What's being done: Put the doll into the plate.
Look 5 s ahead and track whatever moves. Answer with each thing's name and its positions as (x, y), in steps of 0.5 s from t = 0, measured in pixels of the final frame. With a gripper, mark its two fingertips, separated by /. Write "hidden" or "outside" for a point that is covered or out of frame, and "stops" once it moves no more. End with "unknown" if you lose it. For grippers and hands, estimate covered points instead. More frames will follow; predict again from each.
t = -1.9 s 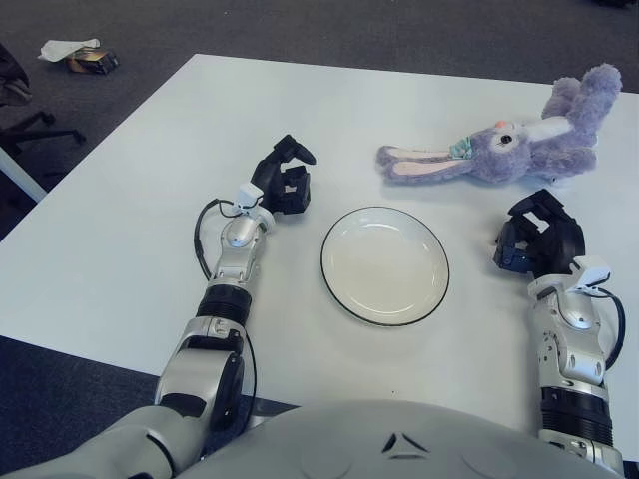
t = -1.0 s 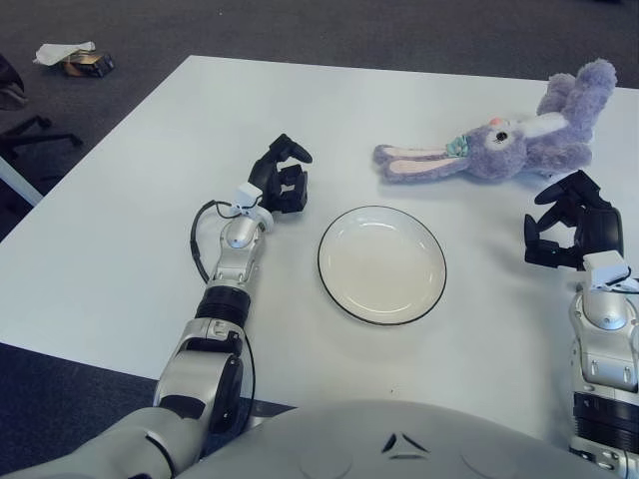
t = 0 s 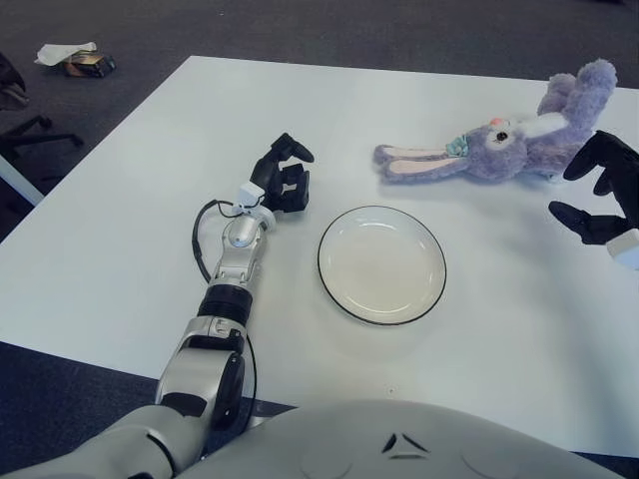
right gripper: (549, 205)/(564, 178) (556, 204)/(568, 158) (564, 204)/(571, 138) (565, 197)/(572, 122) (566, 189)/(572, 108) (565, 183)/(572, 100) (564, 179)/(573, 98) (563, 175)/(573, 96) (563, 175)/(573, 98) (559, 176)/(570, 104) (553, 176)/(564, 106)

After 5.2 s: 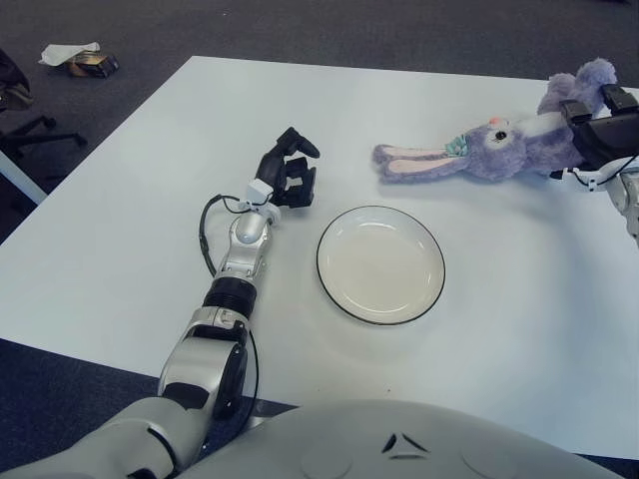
purple plush rabbit doll: (518, 142) (511, 137) (505, 132) (502, 130) (499, 128) (497, 127) (500, 130) (507, 134) (514, 137) (518, 139) (519, 142)
right gripper: (550, 176)/(561, 106) (540, 174)/(547, 106) (529, 170)/(536, 104) (517, 171)/(520, 108) (504, 173)/(505, 112) (499, 178)/(494, 117) (496, 180)/(494, 124) (500, 176)/(501, 133) (510, 172)/(512, 144) (511, 172)/(515, 148) (507, 167)/(512, 145)

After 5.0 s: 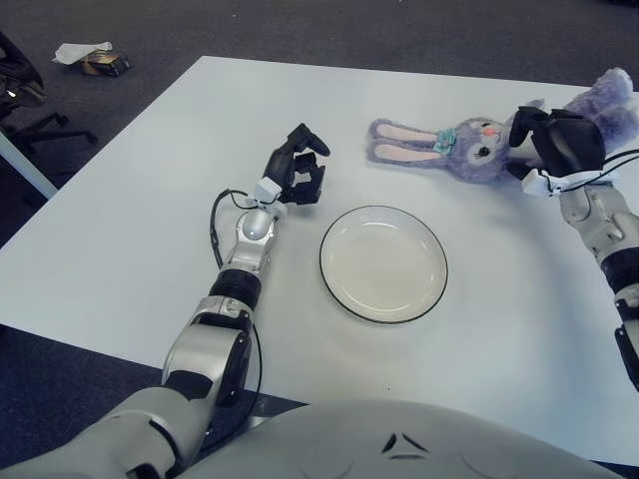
left gripper: (324, 166)/(329, 155) (335, 174)/(339, 158) (346, 182)/(349, 161) (348, 184)/(350, 162) stops
right gripper: (507, 167)/(512, 145) (503, 160)/(508, 140) (499, 154)/(504, 136) (498, 152)/(504, 131) (497, 151)/(506, 126) (496, 150)/(507, 121) (500, 164)/(508, 116) (499, 171)/(501, 111) (494, 167)/(493, 102) (485, 154)/(484, 88) (473, 142)/(472, 74)

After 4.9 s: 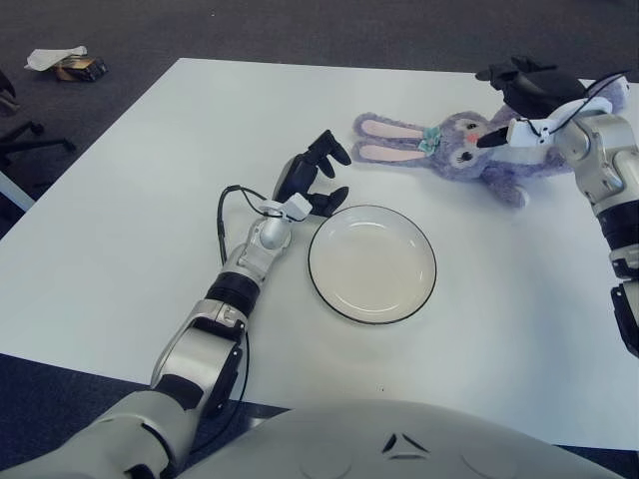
purple plush rabbit doll: (512, 145) (512, 145) (512, 145) (512, 145) (512, 145) (512, 145) (512, 146) (515, 149) (522, 151) (528, 153) (536, 156)
right gripper: (477, 144)/(476, 77) (458, 139)/(457, 71) (444, 148)/(441, 84) (437, 160)/(432, 101) (437, 170)/(432, 113) (436, 176)/(432, 121) (436, 179)/(431, 124) (440, 181)/(437, 126) (451, 182)/(448, 129) (461, 182)/(460, 132) (469, 181)/(470, 135)

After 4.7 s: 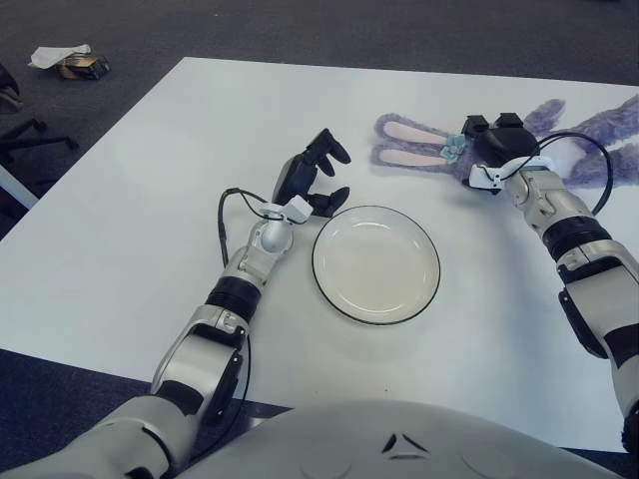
purple plush rabbit doll: (531, 154) (539, 157) (543, 158) (536, 156) (522, 142) (509, 122) (486, 128) (464, 133) (443, 143) (428, 168) (413, 193)
left gripper: (348, 188)/(349, 163) (348, 189)/(350, 163) (346, 190)/(348, 164) (334, 187)/(333, 165) (321, 176)/(317, 158) (320, 160)/(315, 146) (319, 158)/(315, 145) (318, 156)/(315, 144) stops
right gripper: (465, 183)/(464, 134) (472, 180)/(473, 136) (478, 179)/(477, 138) (478, 179)/(470, 139) (468, 169)/(456, 127) (458, 153)/(443, 107) (441, 157)/(424, 108) (423, 161)/(405, 109) (408, 169)/(388, 115) (403, 195)/(376, 143) (398, 221)/(364, 171)

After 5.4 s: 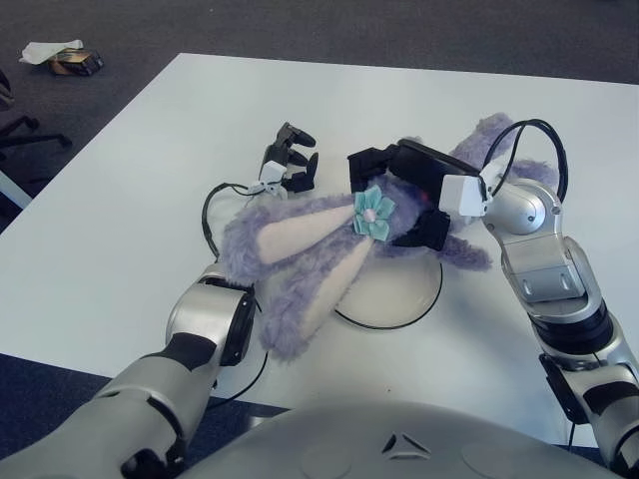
purple plush rabbit doll: (401, 214) (379, 227) (366, 213) (373, 206) (378, 202) (379, 203) (366, 209) (367, 216) (372, 220) (375, 224) (373, 227)
white plate with dark rim: (377, 268) (370, 278) stops
right gripper: (393, 242)/(354, 194) (379, 251)/(333, 208) (370, 238)/(319, 198) (375, 236)/(323, 199) (377, 237)/(329, 197) (378, 242)/(329, 196) (371, 248)/(319, 199) (374, 254)/(319, 208) (380, 259)/(323, 217) (381, 263)/(326, 220) (376, 267)/(326, 219)

